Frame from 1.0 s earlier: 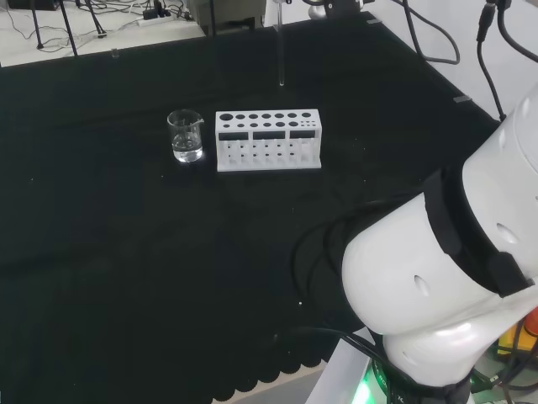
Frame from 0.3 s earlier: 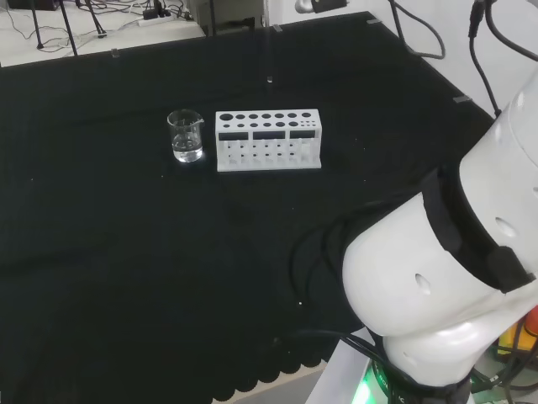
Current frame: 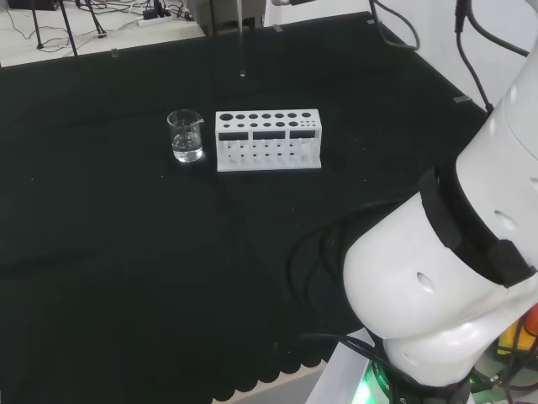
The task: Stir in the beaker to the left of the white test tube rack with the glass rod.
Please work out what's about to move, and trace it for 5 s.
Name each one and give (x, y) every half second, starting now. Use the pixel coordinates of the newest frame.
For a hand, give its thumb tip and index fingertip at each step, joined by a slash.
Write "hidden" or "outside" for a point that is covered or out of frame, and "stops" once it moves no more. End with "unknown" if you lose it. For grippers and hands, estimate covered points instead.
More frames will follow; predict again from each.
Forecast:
glass rod: (240, 24) (208, 28) (185, 43) (200, 48) (172, 67) (171, 82) (178, 87) (184, 92) (188, 96) (175, 98) (177, 97)
five-fingered robot hand: outside outside (184, 8)/(176, 4) (198, 14)/(190, 10) (171, 31)/(162, 27) (169, 47)/(161, 42) (176, 52)/(167, 47) (183, 57)/(174, 52) (186, 61)/(177, 57) (173, 64)/(164, 60) (173, 62)/(165, 58)

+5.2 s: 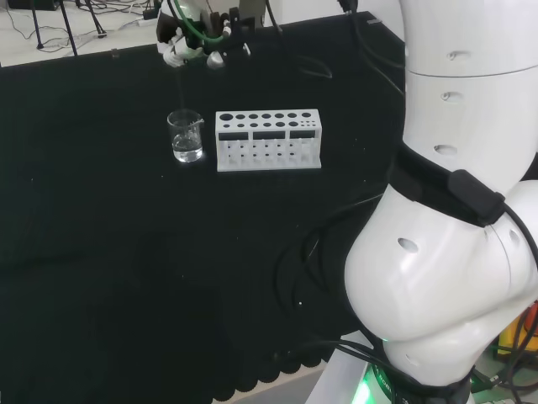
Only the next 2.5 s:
robot's hand: (181, 57) (176, 63) (168, 57) (189, 52) (180, 58) (173, 59)

